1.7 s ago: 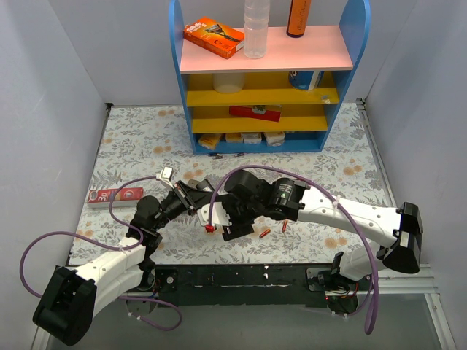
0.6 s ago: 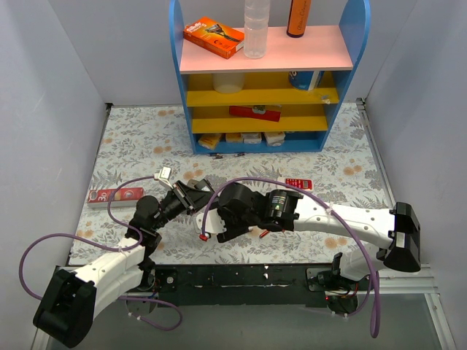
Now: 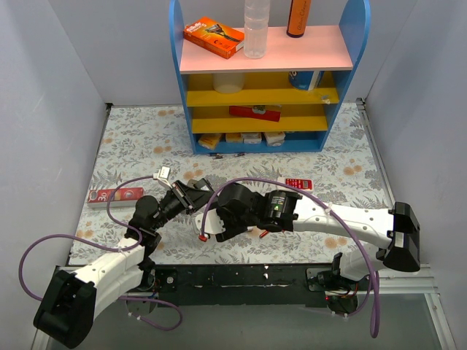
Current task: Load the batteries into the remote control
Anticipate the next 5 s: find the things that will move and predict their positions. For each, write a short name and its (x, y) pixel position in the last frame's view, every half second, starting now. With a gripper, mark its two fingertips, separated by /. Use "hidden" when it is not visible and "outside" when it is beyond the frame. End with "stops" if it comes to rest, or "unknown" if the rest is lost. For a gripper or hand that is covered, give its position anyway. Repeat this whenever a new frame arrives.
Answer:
black remote control: (212, 196) (213, 189) (212, 183) (209, 199) (208, 208) stops
robot's left gripper: (216, 194)/(216, 193) (218, 189)/(219, 187) (212, 176)/(215, 175) (210, 190)/(214, 191) (203, 199)/(212, 203) (203, 195)/(226, 202) (202, 187)/(228, 190) (170, 182)/(195, 176) (158, 186)/(183, 179) stops
robot's right gripper: (226, 223)/(221, 207) (226, 226)/(222, 199) (255, 190)/(275, 173) (268, 195)/(291, 187) (273, 194)/(297, 188) (272, 191)/(295, 186) (267, 197)/(289, 190) (260, 200)/(280, 193) (261, 200)/(281, 195) (249, 207)/(268, 201) (235, 217)/(255, 209)

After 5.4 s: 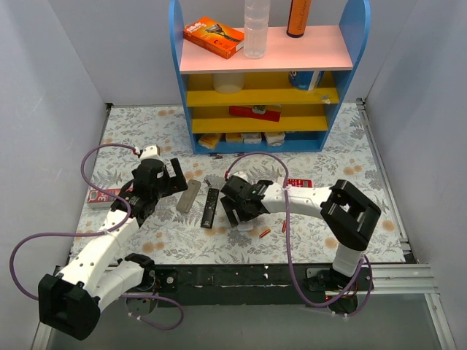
white remote control: (243, 213) (240, 209) (232, 203) (226, 199) (221, 197) (216, 195) (215, 192) (216, 192) (217, 194) (215, 193) (211, 193)
white battery cover: (244, 225) hidden hidden hidden hidden (230, 202) (230, 200) (231, 199) (233, 201) hidden hidden
robot's left gripper: (158, 185)/(184, 178) (178, 187)/(200, 180) (207, 195)/(221, 185) (221, 202)/(229, 195) (219, 197)/(221, 195) (213, 191)/(213, 190) (212, 189)/(212, 188) (213, 189)/(213, 188) (214, 189)/(214, 189) (213, 190)/(213, 189) (208, 190)/(209, 189)
robot's right gripper: (235, 222)/(255, 213) (239, 222)/(252, 214) (228, 214)/(239, 203) (223, 212)/(232, 199) (221, 210)/(237, 195) (231, 205)/(245, 200) (230, 198)/(238, 197) (230, 199)/(232, 198) (233, 202)/(235, 202) (236, 203)/(238, 203) (245, 202)/(245, 202)

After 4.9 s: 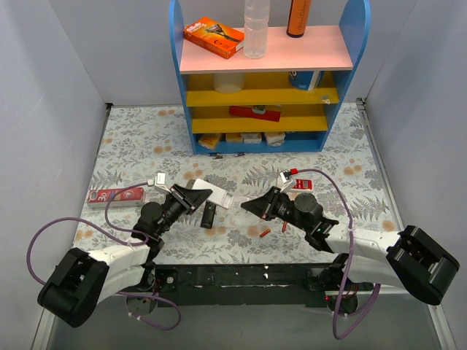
robot's right gripper: (243, 203)/(243, 203) (244, 207)/(244, 207) (247, 210)/(247, 210) (248, 206)/(258, 210) (267, 207)/(282, 207) (271, 221)/(285, 215) (268, 221)/(281, 213) (280, 226)/(289, 225) (281, 226)/(284, 226) (283, 226)/(284, 226) (281, 220)/(282, 220)

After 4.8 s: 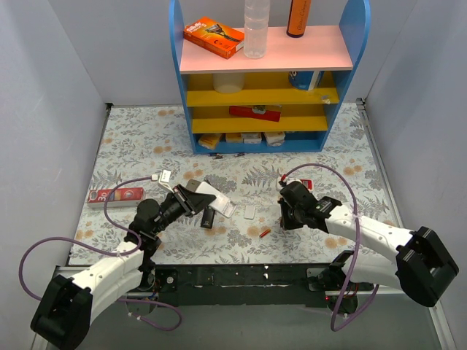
white remote control: (216, 199) (221, 202) (228, 209) (228, 207) (228, 207) (230, 209) (231, 210) (232, 212) (233, 214) stops
robot's left gripper: (213, 196)/(215, 195) (218, 197)/(219, 196) (226, 205)/(227, 204) (227, 203)/(228, 202) (228, 204)/(229, 203) (229, 208)/(230, 207) (231, 209)/(231, 207) (232, 211)/(233, 210) (233, 212)/(233, 210) stops
robot's right gripper: (283, 224)/(283, 224) (275, 213)/(275, 213) (250, 208)/(250, 207) (247, 217)/(247, 216) (245, 220)/(245, 219) (243, 224)/(243, 223) (242, 226)/(242, 225) (244, 226)/(243, 225) (244, 228)/(243, 226) (245, 229)/(243, 223) (244, 231)/(240, 220)

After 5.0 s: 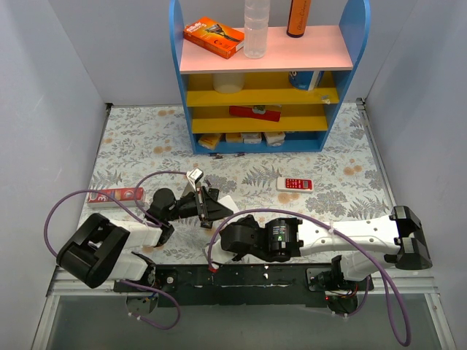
white remote control: (233, 216) (233, 221) (232, 224) (229, 218) (226, 212) (222, 203) (219, 195) stops
red and orange battery: hidden hidden hidden hidden (239, 223) (237, 213) (235, 203) stops
robot's left gripper: (234, 214)/(234, 213) (233, 217)/(234, 216) (232, 221)/(232, 220) (228, 213)/(228, 212) (225, 208)/(225, 206) (220, 195)/(220, 194) stops
robot's right gripper: (245, 231)/(240, 220) (245, 235)/(239, 222) (247, 239)/(240, 225) (237, 220)/(240, 205) (245, 216)/(252, 210) (237, 214)/(246, 211) (238, 197)/(244, 196) (238, 194)/(243, 194) (235, 196)/(240, 196) (234, 198)/(238, 198) (235, 193)/(242, 193)

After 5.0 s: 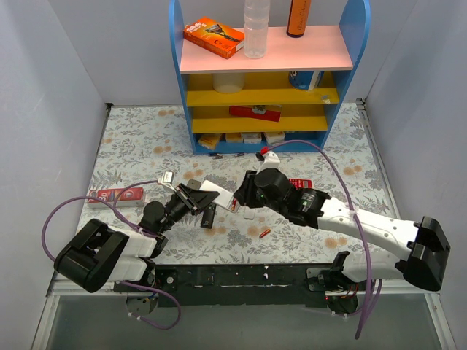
white remote control: (220, 196) (220, 195) (220, 199) (219, 200) (227, 201) hidden hidden (218, 200) (223, 200) (225, 202) (231, 201)
red and orange battery: (234, 203) (234, 202) (233, 208) (229, 210) (235, 208) hidden hidden (245, 208) hidden hidden hidden
robot's left gripper: (218, 193)/(218, 192) (218, 193)/(218, 191) (217, 197)/(218, 195) (215, 199)/(218, 198) (225, 194)/(229, 194) (236, 193)/(241, 194) (229, 197)/(233, 197) (214, 194)/(218, 193) (222, 196)/(224, 195) (221, 199)/(224, 198) (210, 193)/(222, 192)
robot's right gripper: (235, 194)/(242, 193) (242, 200)/(248, 200) (259, 205)/(266, 205) (259, 208)/(266, 208) (258, 210)/(265, 210) (260, 214)/(266, 213) (260, 215)/(266, 215) (247, 207)/(260, 203) (237, 205)/(245, 204) (241, 205)/(241, 205) (250, 199)/(250, 199)

